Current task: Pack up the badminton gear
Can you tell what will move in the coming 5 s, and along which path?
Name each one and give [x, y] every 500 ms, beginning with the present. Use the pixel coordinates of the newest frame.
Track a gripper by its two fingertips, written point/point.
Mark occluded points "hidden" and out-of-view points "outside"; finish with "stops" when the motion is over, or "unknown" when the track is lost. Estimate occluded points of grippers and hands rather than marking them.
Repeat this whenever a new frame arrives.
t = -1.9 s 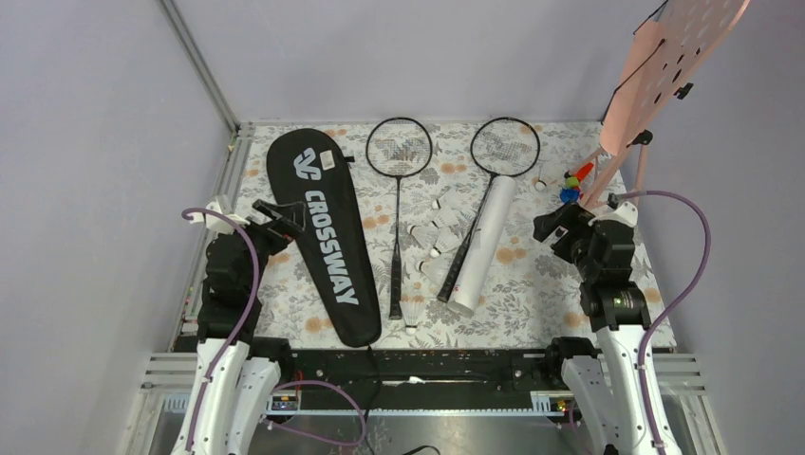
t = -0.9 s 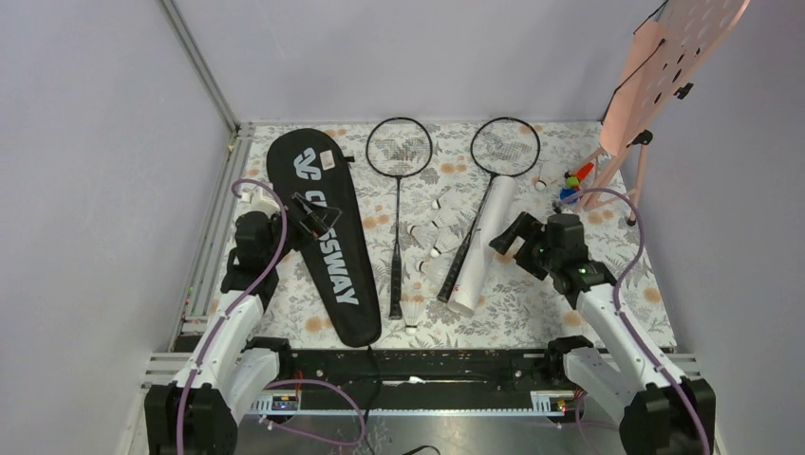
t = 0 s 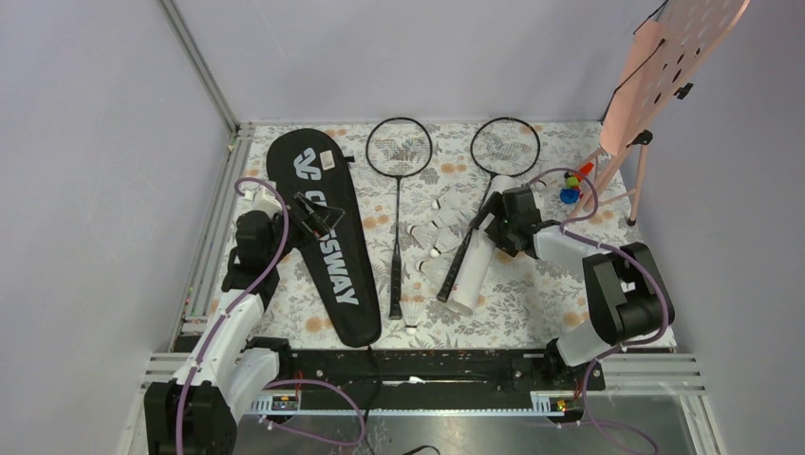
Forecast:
white shuttlecock tube: [483, 245] [482, 244] [476, 260] [470, 274] [468, 269] [464, 277] [462, 275] [466, 283] [457, 279] [415, 245] [393, 239]
robot's left gripper: [322, 224]/[342, 210] [320, 221]/[340, 208] [338, 219]/[357, 224] [404, 251]/[405, 300] [460, 278]/[442, 319] [475, 274]/[458, 314] [487, 269]/[472, 310] [490, 268]/[476, 306] [485, 271]/[479, 299] [422, 221]/[436, 243] [395, 223]/[411, 240]
robot's right gripper: [471, 224]/[495, 242] [473, 228]/[492, 241] [462, 228]/[480, 239] [449, 254]/[461, 267] [444, 249]/[453, 266] [439, 255]/[448, 274] [437, 252]/[445, 271] [442, 260]/[451, 278] [442, 259]/[457, 281] [480, 233]/[506, 243] [475, 256]/[490, 242]

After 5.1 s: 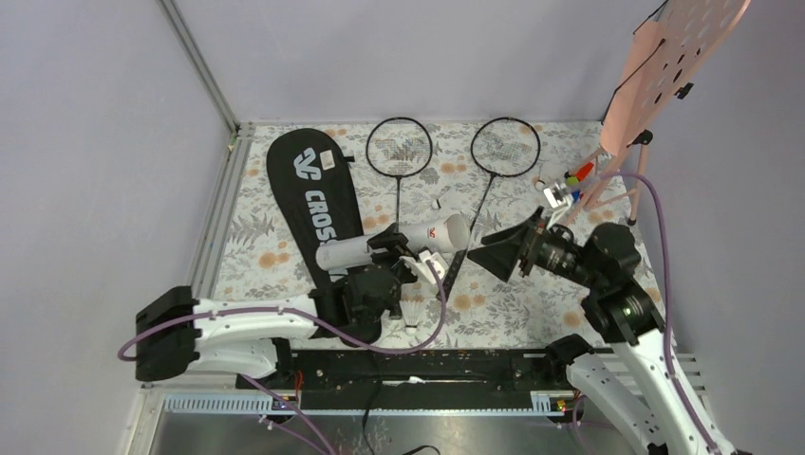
white shuttlecock tube: [392, 243] [394, 260] [394, 263] [395, 260] [396, 260] [388, 242] [372, 235] [365, 230] [365, 229] [366, 229] [371, 234]
white shuttlecock: [411, 315] [411, 315] [411, 315] [411, 315] [411, 315] [411, 315] [411, 315] [411, 315] [412, 314] [413, 307] [420, 289]
robot's left gripper: [398, 226]/[414, 245] [402, 244]/[415, 266] [407, 245]/[419, 267] [410, 243]/[421, 265] [412, 241]/[423, 263] [392, 228]/[409, 247] [372, 219]/[394, 234] [361, 216]/[385, 227] [362, 216]/[386, 227] [363, 215]/[387, 227] [372, 219]/[395, 234]
robot's right gripper: [468, 252]/[481, 239] [469, 255]/[478, 240] [458, 250]/[466, 245] [458, 256]/[463, 254] [467, 254]/[467, 254] [496, 259]/[496, 259] [487, 279]/[499, 280] [431, 262]/[449, 261] [408, 287]/[416, 280] [414, 305]/[414, 305] [449, 248]/[449, 248]

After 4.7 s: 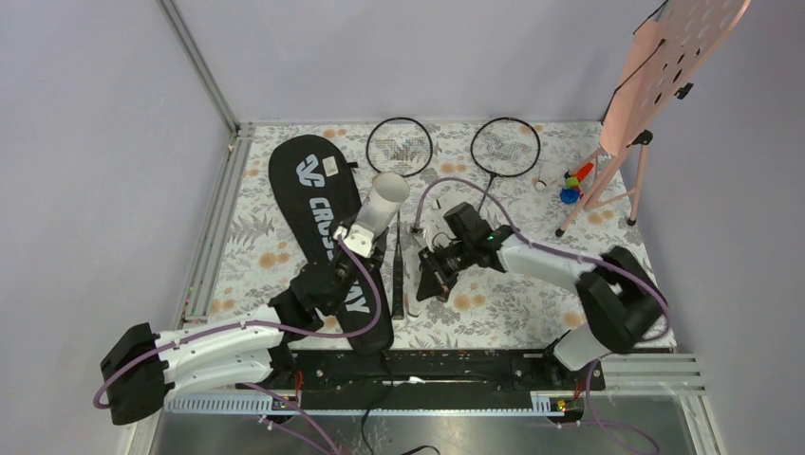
white shuttlecock tube: [366, 229] [375, 238] [385, 246] [392, 253] [392, 255] [394, 253] [390, 247] [386, 242] [384, 240] [387, 243] [401, 250]
white shuttlecock: [414, 304] [425, 278] [435, 253] [443, 235] hidden hidden hidden hidden hidden hidden hidden
white shuttlecock: [433, 268] [433, 268] [433, 268] [433, 268] [433, 268] [433, 268] [433, 268] [433, 268] [439, 259] [460, 235] [471, 237]
robot's left gripper: [363, 215]/[387, 227] [383, 225]/[403, 243] [398, 234]/[414, 255] [403, 239]/[416, 261] [404, 242]/[417, 265] [401, 238]/[415, 260] [387, 228]/[405, 248] [384, 225]/[404, 243] [383, 225]/[403, 243] [389, 228]/[407, 248] [404, 236]/[419, 258]
robot's right gripper: [417, 298]/[417, 298] [473, 230]/[473, 230] [458, 228]/[458, 228] [441, 240]/[441, 240] [430, 245]/[430, 245] [447, 240]/[465, 228] [464, 246]/[494, 246] [437, 257]/[455, 262] [434, 262]/[438, 264] [462, 235]/[462, 235] [479, 242]/[479, 242]

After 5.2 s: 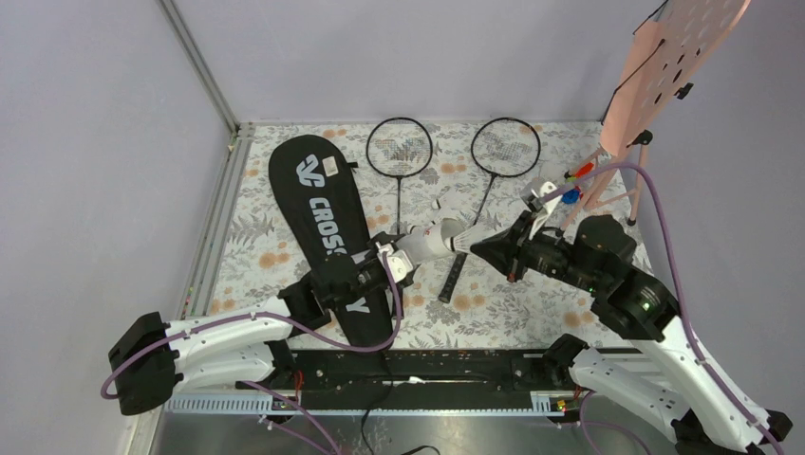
white shuttlecock tube: [404, 251] [401, 258] [398, 258] [390, 249] [383, 240] [382, 239] [382, 239] [384, 240] [396, 242] [402, 243] [400, 251]
white shuttlecock: hidden hidden hidden hidden [444, 244] [444, 244] [442, 245] [460, 230] [466, 212] [462, 216] hidden
robot's left gripper: [407, 239]/[420, 261] [410, 244]/[421, 268] [407, 245]/[419, 268] [404, 241]/[417, 264] [383, 224]/[403, 242] [382, 224]/[402, 241] [382, 223]/[402, 240] [382, 223]/[403, 241] [396, 230]/[413, 250] [400, 233]/[416, 254] [405, 240]/[418, 262]
robot's right gripper: [469, 245]/[469, 245] [440, 249]/[440, 249] [433, 250]/[443, 241] [482, 234]/[511, 216] [447, 234]/[482, 221] [436, 228]/[462, 217] [435, 235]/[449, 230] [450, 227]/[450, 227] [482, 203]/[482, 203] [465, 211]/[465, 211] [460, 220]/[460, 220]

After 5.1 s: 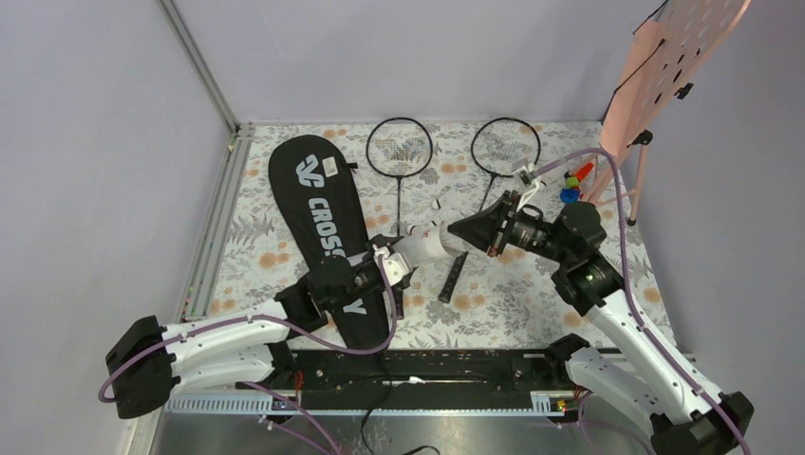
white shuttlecock tube: [399, 254] [398, 256] [398, 256] [361, 233] [348, 216] [356, 222] [369, 248] [384, 257] [390, 269] stops
white shuttlecock: [423, 234] [423, 234] [423, 234] [423, 234] [423, 235] [423, 234] [429, 230] [468, 237] [462, 271] hidden hidden
robot's left gripper: [405, 241]/[418, 264] [406, 244]/[418, 267] [402, 243]/[415, 266] [362, 216]/[386, 228] [338, 197]/[362, 202] [351, 200]/[374, 210] [375, 232]/[391, 253] [387, 244]/[396, 268] [396, 256]/[400, 282] [402, 257]/[406, 284] [406, 254]/[409, 280]
robot's right gripper: [448, 227]/[448, 227] [430, 242]/[430, 242] [443, 242]/[460, 228] [470, 214]/[501, 210] [429, 232]/[454, 235] [420, 236]/[436, 240] [425, 228]/[425, 228] [476, 246]/[476, 246] [461, 278]/[461, 278] [436, 272]/[436, 272] [428, 269]/[431, 265]

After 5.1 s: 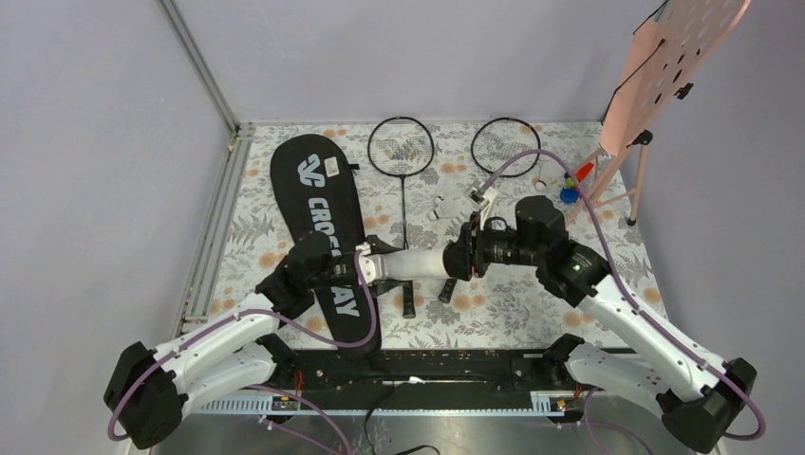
white shuttlecock tube: [395, 265] [388, 263] [364, 245] [355, 240] [357, 240] [362, 238] [386, 254] [391, 256] [393, 256] [395, 256] [382, 248]
white shuttlecock: hidden [436, 254] [390, 209] [369, 200] [368, 197] [387, 200] [432, 241] hidden hidden hidden hidden
white shuttlecock: [444, 211] [444, 211] [444, 211] [444, 211] [444, 211] [456, 208] [481, 224] [470, 233] [458, 240] [447, 247] [422, 229]
robot's left gripper: [405, 254]/[409, 280] [398, 247]/[405, 274] [365, 224]/[383, 243] [353, 219]/[373, 237] [358, 220]/[377, 238] [364, 220]/[383, 240] [387, 238]/[397, 263] [396, 244]/[403, 270] [401, 246]/[407, 272] [401, 245]/[407, 271] [389, 237]/[400, 263]
robot's right gripper: [431, 267]/[436, 260] [465, 266]/[485, 240] [444, 222]/[479, 214] [442, 188]/[469, 187] [436, 201]/[457, 202] [451, 200]/[451, 200] [489, 214]/[489, 214] [465, 234]/[465, 234] [430, 249]/[430, 248] [444, 247]/[460, 235] [474, 205]/[514, 199]

